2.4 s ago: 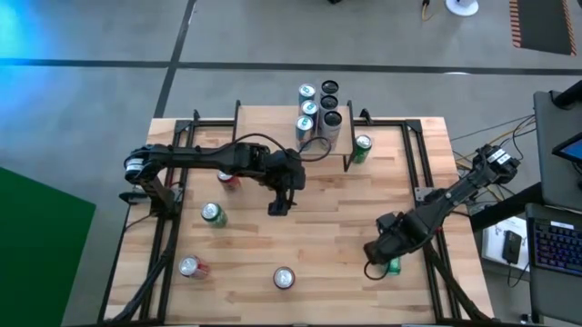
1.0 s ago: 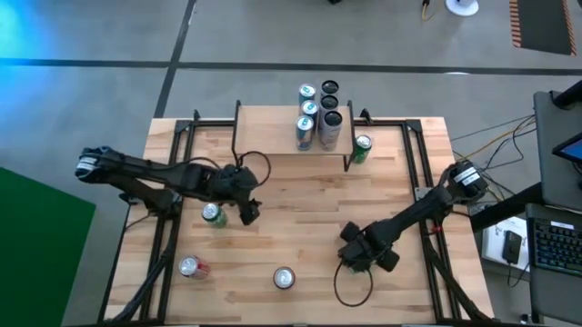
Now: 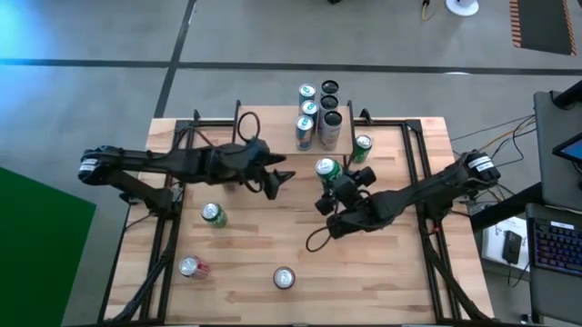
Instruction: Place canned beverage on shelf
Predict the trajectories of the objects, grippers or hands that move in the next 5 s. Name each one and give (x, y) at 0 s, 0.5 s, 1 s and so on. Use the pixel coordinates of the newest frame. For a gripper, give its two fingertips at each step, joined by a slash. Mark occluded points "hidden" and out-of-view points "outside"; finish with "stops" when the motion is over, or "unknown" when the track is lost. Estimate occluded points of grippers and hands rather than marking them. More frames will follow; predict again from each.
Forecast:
green soda can: (330, 174) (323, 172) (316, 171) (300, 153) (281, 131) (278, 121) (278, 115) (279, 109) stops
robot's left gripper: (286, 159)/(294, 172) (304, 157)/(312, 175) (315, 157)/(323, 178) (304, 157)/(311, 176) (281, 121)/(285, 141) (283, 100)/(283, 117) (282, 98)/(283, 115) (281, 76)/(285, 98) (269, 63)/(276, 85) (259, 92)/(269, 115) (238, 104)/(251, 123)
robot's right gripper: (324, 179)/(339, 168) (312, 175)/(328, 163) (310, 176)/(326, 163) (304, 190)/(320, 175) (318, 208)/(333, 196) (335, 200)/(351, 191) (358, 180)/(375, 174) (377, 165)/(396, 158) (368, 151)/(381, 141) (361, 150)/(371, 137) (357, 146)/(364, 137)

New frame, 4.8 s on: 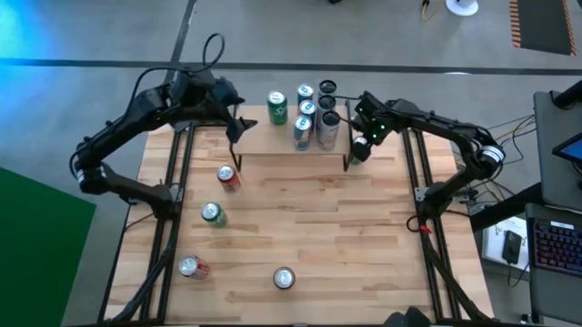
green soda can: (358, 151) (366, 163) (374, 175) (376, 177) (376, 177) (368, 190) (357, 204) (350, 207) (342, 209) (335, 211) (329, 199)
robot's left gripper: (245, 101)/(257, 121) (237, 106)/(250, 124) (241, 110)/(253, 130) (249, 112)/(260, 132) (262, 125)/(272, 146) (259, 123)/(271, 145) (258, 123)/(270, 144) (276, 147)/(285, 171) (286, 166)/(295, 189) (290, 176)/(299, 198) (296, 178)/(303, 202)
robot's right gripper: (358, 152)/(368, 141) (367, 144)/(376, 136) (380, 180)/(389, 176) (381, 179)/(389, 174) (371, 181)/(385, 166) (374, 179)/(387, 169) (365, 191)/(377, 183) (366, 208)/(368, 193) (354, 212)/(348, 193) (351, 217)/(345, 203) (335, 215)/(335, 200)

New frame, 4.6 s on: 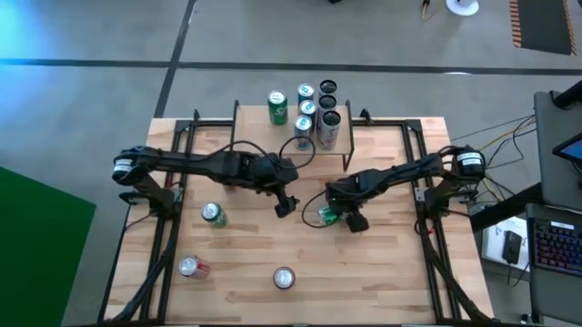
green soda can: (334, 212) (327, 195) (315, 196) (312, 196) (318, 188) (332, 167) (331, 165) (317, 161) (286, 146) (285, 157) (284, 167)
robot's left gripper: (290, 178)/(299, 200) (303, 183)/(307, 208) (308, 180)/(309, 206) (308, 187)/(309, 206) (309, 178)/(311, 198) (326, 159)/(328, 178) (327, 158)/(329, 177) (300, 152)/(306, 176) (258, 140)/(269, 162) (264, 157)/(269, 179) (280, 167)/(283, 189)
robot's right gripper: (347, 219)/(342, 205) (333, 210)/(335, 195) (322, 213)/(323, 196) (317, 211)/(317, 194) (321, 200)/(325, 180) (336, 173)/(336, 159) (336, 175)/(335, 163) (319, 173)/(326, 159) (287, 149)/(296, 135) (285, 165)/(292, 150) (285, 182)/(288, 166)

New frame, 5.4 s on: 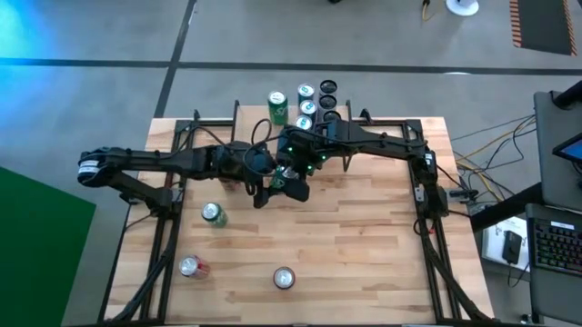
green soda can: (283, 176) (279, 162) (276, 147) (273, 133) (274, 128) (275, 124) (276, 121) stops
robot's left gripper: (286, 171)/(288, 191) (285, 163)/(287, 182) (276, 132)/(283, 149) (271, 125)/(279, 140) (275, 123)/(284, 137) (274, 115)/(285, 129) (274, 115)/(284, 128) (260, 117)/(271, 133) (254, 114)/(266, 126) (242, 121)/(254, 131) (227, 178)/(234, 192)
robot's right gripper: (287, 187)/(290, 170) (286, 180)/(291, 161) (296, 160)/(305, 141) (295, 165)/(305, 145) (295, 168)/(305, 149) (296, 166)/(305, 147) (297, 161)/(306, 141) (305, 163)/(315, 144) (306, 165)/(316, 146) (313, 163)/(323, 144) (315, 168)/(324, 149)

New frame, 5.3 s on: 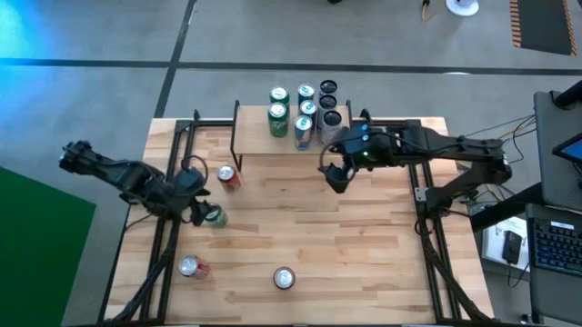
green soda can: (215, 215) (215, 215) (215, 215) (218, 215) (226, 216) (230, 219) (234, 221) (244, 203) (256, 173) (266, 144) (269, 137)
robot's left gripper: (212, 194)/(220, 208) (207, 197)/(213, 212) (205, 201)/(209, 217) (209, 204)/(212, 221) (221, 207)/(224, 223) (230, 207)/(236, 229) (235, 211)/(240, 227) (246, 196)/(251, 213) (259, 168)/(265, 185) (264, 134)/(272, 150) (269, 130)/(278, 144)
robot's right gripper: (319, 169)/(329, 152) (324, 182)/(333, 167) (320, 186)/(329, 170) (316, 187)/(326, 172) (314, 188)/(324, 173) (314, 188)/(324, 173) (315, 189)/(324, 173) (322, 186)/(332, 171) (327, 187)/(337, 172) (333, 185)/(344, 170) (334, 185)/(345, 171)

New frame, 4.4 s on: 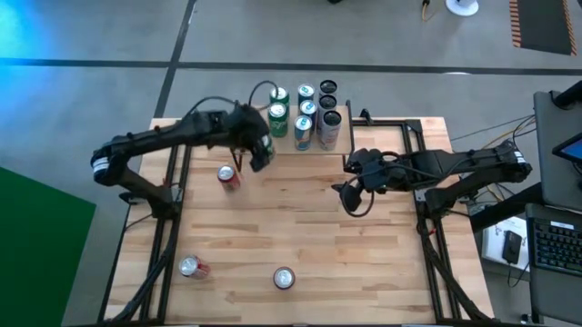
green soda can: (265, 146) (269, 137) (271, 137) (272, 136) (269, 136) (266, 135) (267, 135) (268, 134) (274, 134) stops
robot's left gripper: (263, 138)/(271, 154) (268, 131)/(277, 145) (270, 126)/(280, 141) (270, 124)/(281, 138) (263, 112)/(276, 128) (257, 105)/(269, 121) (241, 124)/(251, 140) (248, 129)/(258, 143) (257, 130)/(267, 143) (263, 132)/(272, 145) (265, 134)/(274, 148)

